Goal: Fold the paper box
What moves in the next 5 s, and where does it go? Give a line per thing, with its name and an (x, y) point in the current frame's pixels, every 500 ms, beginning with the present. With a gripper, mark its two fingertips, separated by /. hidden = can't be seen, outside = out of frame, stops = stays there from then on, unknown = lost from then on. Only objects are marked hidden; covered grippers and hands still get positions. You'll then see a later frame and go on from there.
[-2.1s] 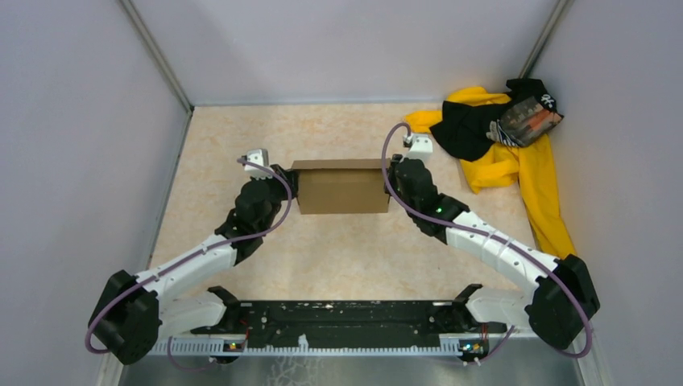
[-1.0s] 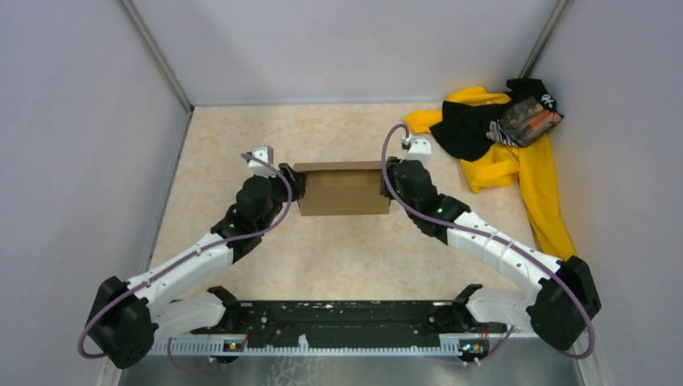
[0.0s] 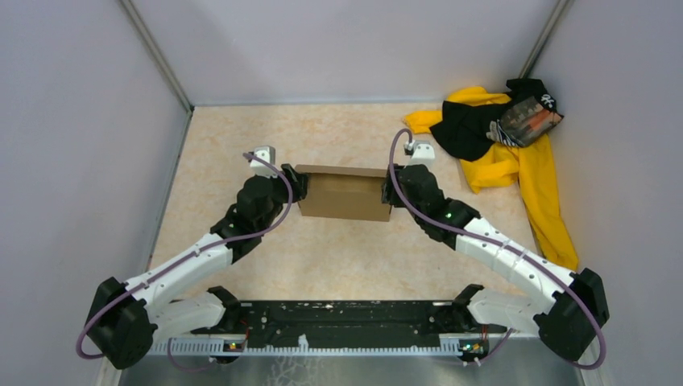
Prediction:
robot's left gripper: (295, 179)/(309, 178) (295, 179)/(310, 178) (296, 179)/(310, 178) (295, 180)/(312, 180) (296, 191)/(313, 190) (294, 195)/(314, 194) (293, 190)/(315, 190) (291, 193)/(313, 196) (296, 184)/(319, 187) stops

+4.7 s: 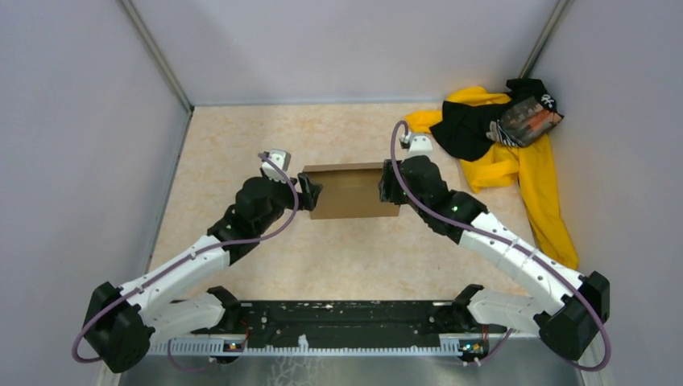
brown cardboard box: (353, 191) (353, 191) (353, 191) (353, 192) (353, 191) (353, 191) (353, 191) (353, 190) (353, 189) (352, 195) (349, 207)
robot's left gripper: (298, 179)/(321, 185) (293, 176)/(311, 181) (313, 160)/(317, 161) (315, 178)/(317, 179) (313, 177)/(319, 177) (301, 153)/(318, 155) (295, 163)/(312, 165) (296, 176)/(312, 178) (300, 178)/(314, 179) (302, 194)/(313, 195) (288, 225)/(305, 225)
robot's right gripper: (380, 183)/(398, 182) (379, 173)/(394, 172) (380, 156)/(386, 155) (386, 173)/(389, 173) (386, 170)/(388, 170) (384, 159)/(390, 159) (394, 168)/(401, 167) (394, 176)/(401, 174) (394, 176)/(401, 175) (395, 191)/(402, 190) (396, 229)/(406, 227)

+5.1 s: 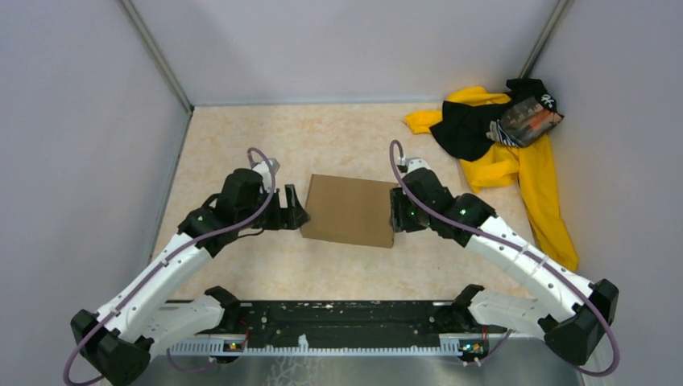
brown cardboard box: (349, 210) (349, 210) (349, 210) (349, 210) (350, 210) (348, 208) (347, 200) (346, 189) (345, 181) stops
robot's left gripper: (285, 217)/(309, 217) (274, 197)/(300, 192) (283, 204)/(296, 201) (280, 201)/(302, 197) (290, 209)/(313, 205) (301, 206)/(315, 204) (304, 206)/(317, 205) (306, 186)/(319, 185) (303, 183)/(327, 181) (298, 169)/(322, 168) (279, 152)/(306, 149)
robot's right gripper: (392, 221)/(405, 218) (407, 194)/(430, 195) (413, 206)/(426, 207) (401, 201)/(416, 202) (387, 216)/(404, 217) (381, 210)/(395, 212) (381, 205)/(391, 206) (380, 179)/(390, 180) (374, 177)/(388, 179) (376, 166)/(399, 167) (396, 165)/(425, 161)

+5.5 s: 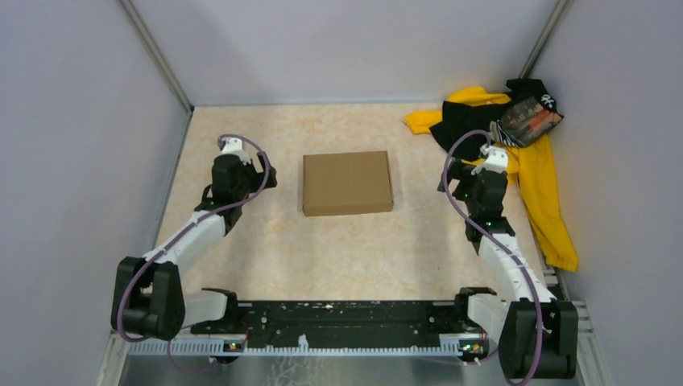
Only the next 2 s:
robot's left gripper: (246, 174)/(273, 169) (241, 186)/(268, 185) (237, 181)/(264, 181) stops
robot's right gripper: (445, 172)/(476, 180) (457, 189)/(488, 199) (452, 190)/(482, 197) (444, 180)/(475, 184) (444, 182)/(475, 187)

